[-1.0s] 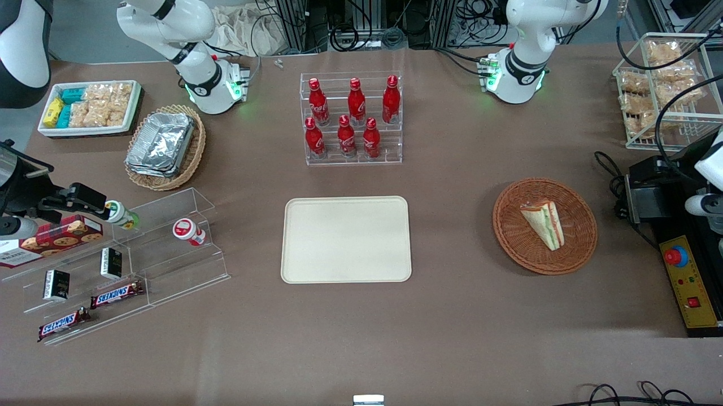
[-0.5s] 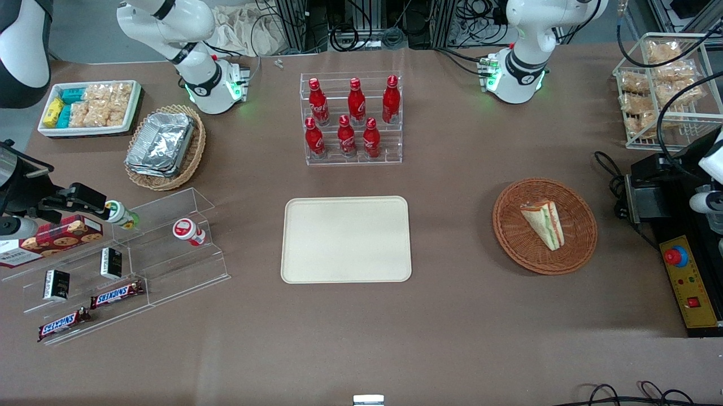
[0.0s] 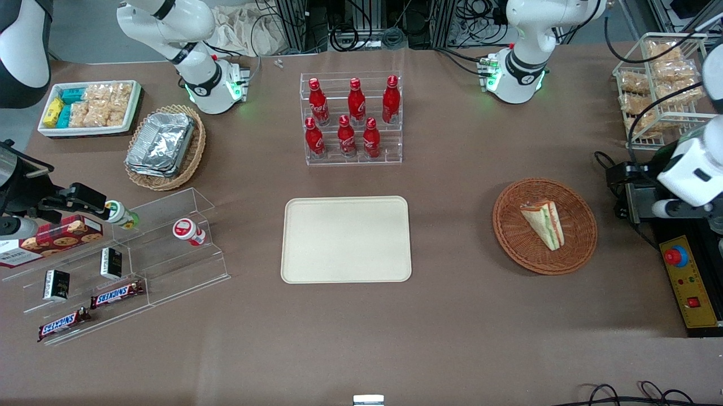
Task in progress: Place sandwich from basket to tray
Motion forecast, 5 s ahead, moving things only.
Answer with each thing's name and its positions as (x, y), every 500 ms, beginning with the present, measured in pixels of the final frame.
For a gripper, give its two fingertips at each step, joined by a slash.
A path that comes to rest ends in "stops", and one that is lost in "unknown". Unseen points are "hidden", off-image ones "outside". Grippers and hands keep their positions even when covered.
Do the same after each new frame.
triangular sandwich: (544, 223) (544, 223) (544, 223) (544, 223) (544, 223) (545, 221) (529, 210) (486, 211) (436, 225) (400, 235) (394, 241)
gripper: (608, 185)/(649, 183) (565, 187)/(601, 181) (547, 197)/(579, 189) (541, 214)/(570, 202) (536, 215)/(564, 204) (544, 212)/(552, 209) (533, 193)/(540, 192) (480, 183)/(485, 183) (431, 202)/(436, 202) (398, 220)/(403, 221) (395, 229)/(400, 229)

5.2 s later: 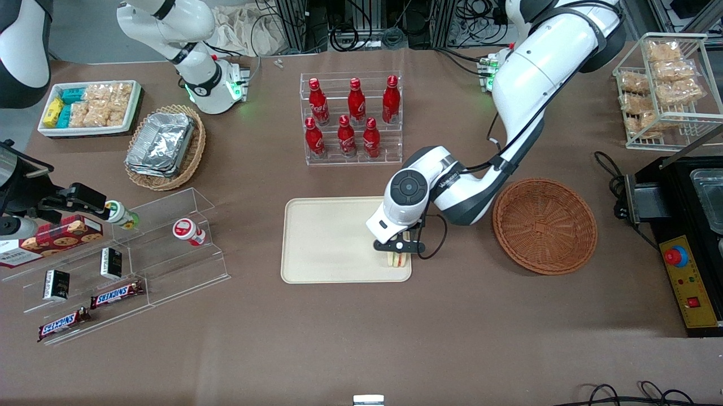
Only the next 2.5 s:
gripper: (395, 229)/(400, 230) (388, 230)/(407, 230) (410, 228)/(443, 228) (473, 209)/(513, 209) (548, 198)/(592, 193) (570, 196)/(615, 190)

